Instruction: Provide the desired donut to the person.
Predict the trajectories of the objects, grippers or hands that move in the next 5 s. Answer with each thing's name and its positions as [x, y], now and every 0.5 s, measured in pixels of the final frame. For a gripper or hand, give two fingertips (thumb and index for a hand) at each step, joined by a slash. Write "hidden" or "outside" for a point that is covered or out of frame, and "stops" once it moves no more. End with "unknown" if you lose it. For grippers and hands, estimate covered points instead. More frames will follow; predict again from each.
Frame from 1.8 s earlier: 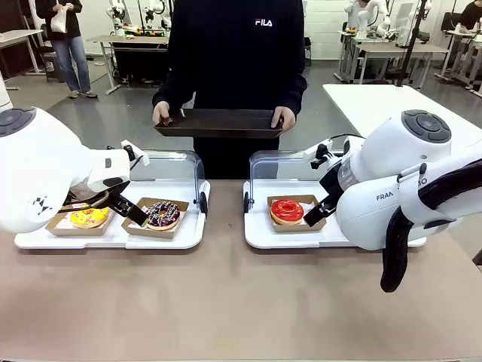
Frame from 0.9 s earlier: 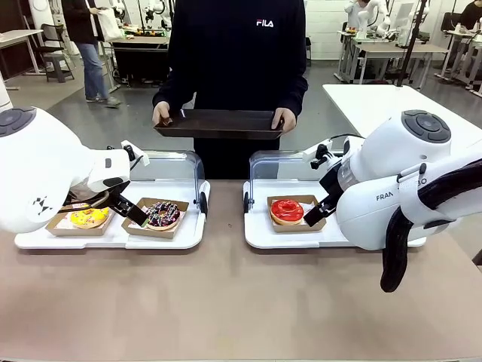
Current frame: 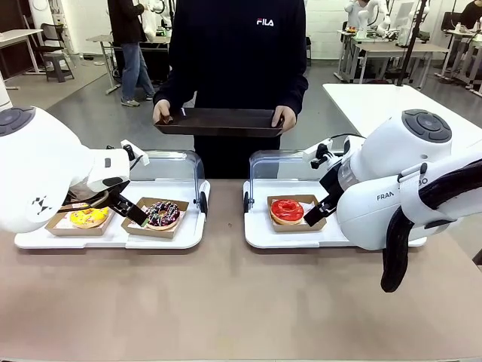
dark serving tray: [218, 121] [219, 121] [219, 121] [218, 121] [218, 121] [218, 121] [218, 121] [217, 121] [214, 121] [205, 120] [196, 120]
hand on the left: [167, 115]/[157, 123] [167, 114]/[157, 122] [167, 114]/[156, 122] [166, 114]/[156, 123] [166, 115]/[156, 123] [166, 115]/[156, 123] [166, 115]/[156, 123] [166, 115]/[155, 124] [163, 115]/[151, 124] [155, 115]/[143, 122] [144, 115]/[132, 120]
hand on the right: [273, 126]/[283, 130] [273, 125]/[283, 130] [273, 125]/[283, 130] [272, 125]/[282, 130] [272, 124]/[282, 130] [272, 124]/[282, 130] [272, 124]/[282, 130] [271, 125]/[281, 130] [273, 126]/[283, 133] [279, 126]/[287, 142] [280, 128]/[289, 148]
robot's left gripper: [145, 223]/[120, 207] [145, 223]/[120, 207] [132, 211]/[109, 195] [68, 193]/[55, 175] [48, 190]/[37, 172] [37, 188]/[26, 171] [38, 186]/[28, 169] stops
robot's right gripper: [333, 206]/[308, 222] [333, 206]/[308, 222] [340, 194]/[318, 212] [406, 169]/[397, 193] [417, 168]/[411, 192] [426, 158]/[420, 184] [425, 151]/[418, 176] stops

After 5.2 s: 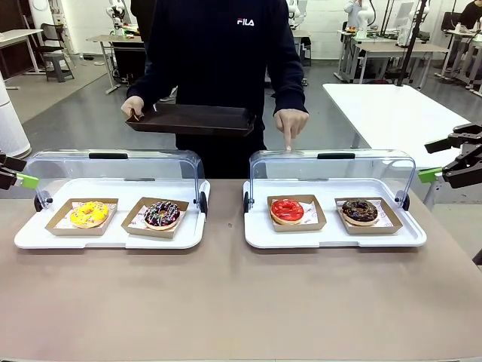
dark serving tray: [191, 120] [185, 121] [201, 121] [204, 121] stops
hand on the left: [139, 115]/[127, 119] [134, 115]/[123, 119] [148, 117]/[137, 122] [151, 116]/[139, 122] stops
robot's right gripper: [426, 151]/[420, 177] [426, 151]/[420, 177] [426, 151]/[420, 177] [426, 151]/[420, 177] [426, 151]/[420, 177] [417, 148]/[411, 176] [323, 161]/[317, 191] [319, 194]/[317, 221] [320, 202]/[321, 229] [317, 209]/[321, 235] [315, 209]/[318, 235]

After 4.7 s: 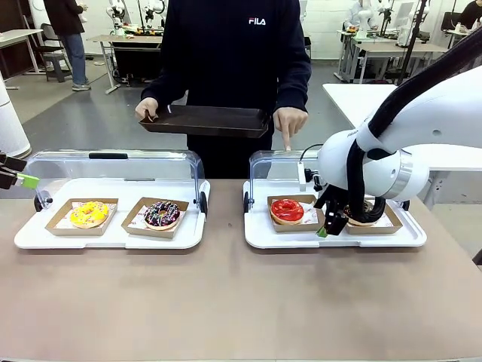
red glazed donut in paper box: [295, 213] [295, 213] [295, 213] [295, 212] [301, 208] [312, 198] [319, 186] [325, 175] [330, 166] stops
dark serving tray: [206, 121] [206, 121] [206, 121] [206, 121] [206, 121] [206, 121] [205, 122] [204, 122] [204, 125] [208, 135] [211, 141]
hand on the left: [154, 115]/[142, 121] [154, 115]/[142, 120] [154, 115]/[142, 120] [154, 115]/[142, 120] [154, 115]/[142, 120] [154, 115]/[142, 120] [153, 115]/[141, 121] [153, 116]/[141, 121] [151, 118]/[140, 124] [144, 128]/[141, 136] [140, 133]/[141, 144]
hand on the right: [278, 129]/[288, 150] [278, 129]/[288, 150] [278, 129]/[288, 150] [278, 129]/[288, 150] [278, 129]/[288, 150] [277, 128]/[286, 149] [274, 124]/[280, 143] [270, 120]/[273, 136] [269, 118]/[270, 133] [280, 127]/[280, 140] [286, 133]/[287, 145]
robot's right gripper: [317, 209]/[321, 235] [311, 219]/[313, 231] [310, 228]/[311, 231] [311, 229]/[311, 230] [320, 226]/[320, 227] [340, 209]/[340, 210] [361, 194]/[362, 195] [357, 191]/[357, 192] stops

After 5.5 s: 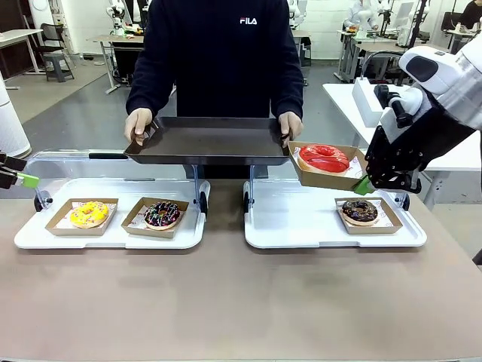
red glazed donut in paper box: [330, 166] [301, 147] [272, 128] [251, 120] [243, 131] [242, 137] [242, 140] [242, 140] [242, 140] [242, 137] [244, 128]
dark serving tray: [210, 141] [212, 142] [213, 142] [214, 143] [214, 143] [214, 143] [214, 143] [214, 143] [214, 143] [214, 139] [218, 131]
hand on the left: [139, 133]/[140, 144] [140, 134]/[141, 145] [141, 135]/[142, 146] [142, 136]/[142, 146] [142, 136]/[142, 146] [142, 137]/[142, 146] [142, 137]/[142, 146] [142, 137]/[142, 146] [142, 137]/[142, 146] [144, 134]/[144, 143] [153, 126]/[150, 133]
hand on the right: [285, 133]/[286, 145] [286, 133]/[287, 146] [287, 133]/[288, 147] [288, 133]/[288, 147] [290, 130]/[288, 147] [291, 130]/[288, 147] [291, 130]/[288, 147] [291, 130]/[288, 147] [291, 130]/[288, 147] [289, 127]/[285, 143] [287, 121]/[287, 134]
robot's right gripper: [357, 191]/[358, 192] [348, 179]/[348, 180] [267, 131]/[267, 132] [266, 135]/[266, 135] [258, 147]/[258, 147] [257, 135]/[256, 152] [260, 131]/[258, 150] [262, 126]/[259, 147] [262, 126]/[259, 147] [262, 126]/[259, 147] [270, 102]/[268, 124]

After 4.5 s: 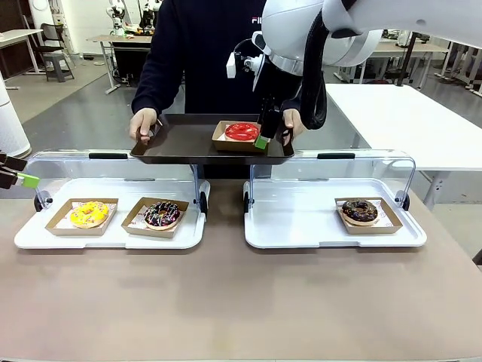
red glazed donut in paper box: [242, 137] [244, 128] [246, 120] stops
dark serving tray: [214, 139] [218, 131] [223, 123] stops
hand on the left: [144, 134]/[144, 143] [153, 126]/[150, 133] [163, 118]/[157, 123] stops
hand on the right: [289, 127]/[285, 143] [287, 121]/[287, 134] [285, 116]/[288, 125] [284, 117]/[288, 125] [284, 117]/[288, 125] [283, 117]/[287, 125] [281, 115]/[285, 124] [309, 120]/[318, 133] [352, 129]/[369, 147] stops
robot's right gripper: [262, 126]/[259, 147] [270, 102]/[268, 124] [346, 106]/[353, 134] [383, 118]/[388, 143] [395, 123]/[397, 144] [399, 121]/[396, 140] stops

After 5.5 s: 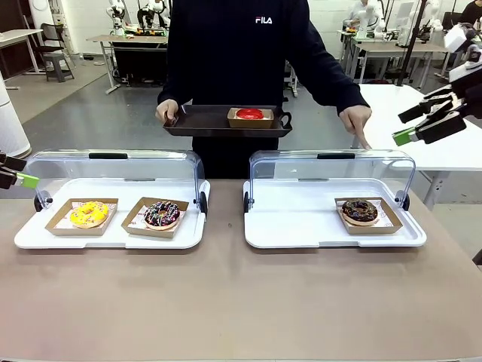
chocolate donut in paper box: [367, 215] [367, 215] [367, 215] [367, 215] [367, 215] [366, 214] [365, 212] [371, 211] [388, 202] [390, 177] [374, 150]
hand on the right: [351, 131]/[369, 149] [350, 131]/[368, 149] [350, 131]/[368, 149] [350, 130]/[368, 149] [350, 130]/[369, 149] [350, 130]/[369, 149] [350, 130]/[369, 149] [350, 130]/[369, 149] [345, 129]/[364, 146] [319, 124]/[330, 139] [284, 118]/[286, 130]
robot's right gripper: [399, 123]/[394, 144] [384, 173]/[386, 200] [386, 200]/[393, 227] [384, 207]/[391, 232] [386, 210]/[393, 235] [387, 215]/[391, 233] [389, 225]/[391, 229] [393, 226]/[393, 226] [417, 234]/[417, 234] [435, 188]/[436, 189] [403, 167]/[403, 167]

